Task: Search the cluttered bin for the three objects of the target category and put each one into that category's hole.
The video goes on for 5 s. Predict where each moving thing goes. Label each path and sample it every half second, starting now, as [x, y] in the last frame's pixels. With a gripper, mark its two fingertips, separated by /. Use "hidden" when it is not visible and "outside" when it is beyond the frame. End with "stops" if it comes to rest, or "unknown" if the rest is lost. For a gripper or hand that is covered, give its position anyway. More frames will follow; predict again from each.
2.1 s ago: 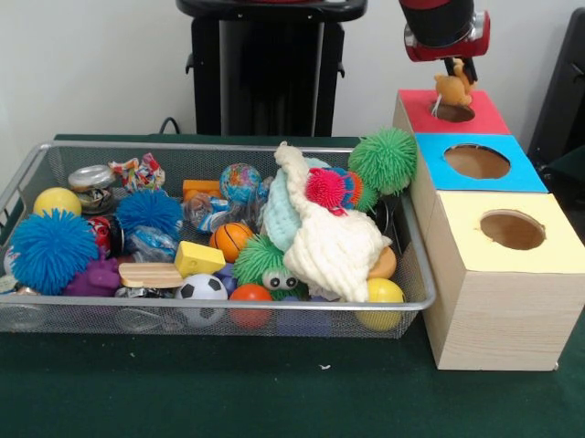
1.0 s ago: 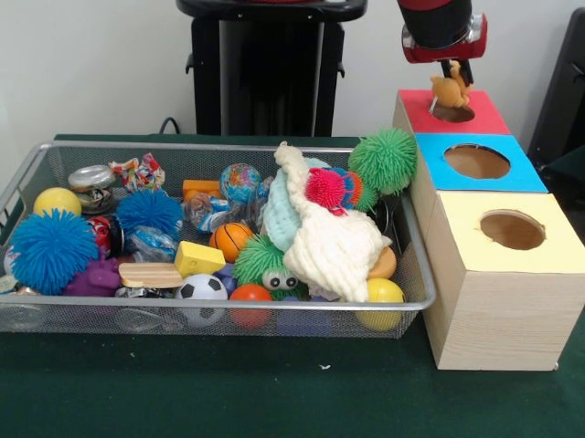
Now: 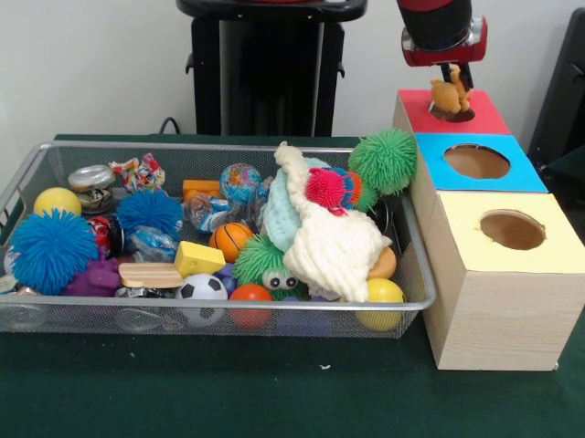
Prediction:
small tan plush bear: [452, 91] [451, 95] [450, 103] [448, 101] stops
gripper: [454, 90]/[454, 90] [454, 92]/[454, 92] [452, 104]/[452, 104] [468, 105]/[439, 107] [469, 107]/[439, 110] [465, 108]/[436, 110] [463, 103]/[434, 106] [456, 112]/[425, 113] [452, 132]/[420, 133] [464, 133]/[431, 135] [480, 106]/[448, 109]

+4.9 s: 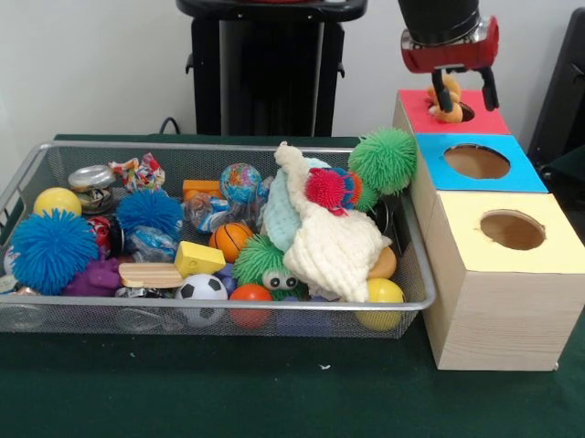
small tan plush bear: [445, 99] [445, 100] [441, 98] [444, 98] [446, 101] [449, 102] [451, 102] [451, 104] [453, 108] [454, 123] hidden
gripper: [479, 109]/[447, 111] [474, 87]/[443, 90] [452, 88]/[422, 91] [448, 99]/[418, 102] [449, 121]/[419, 123] [465, 122]/[434, 125] [472, 115]/[441, 117] [470, 97]/[440, 99] [458, 91]/[429, 93] [450, 110]/[421, 111] [450, 112]/[422, 111]

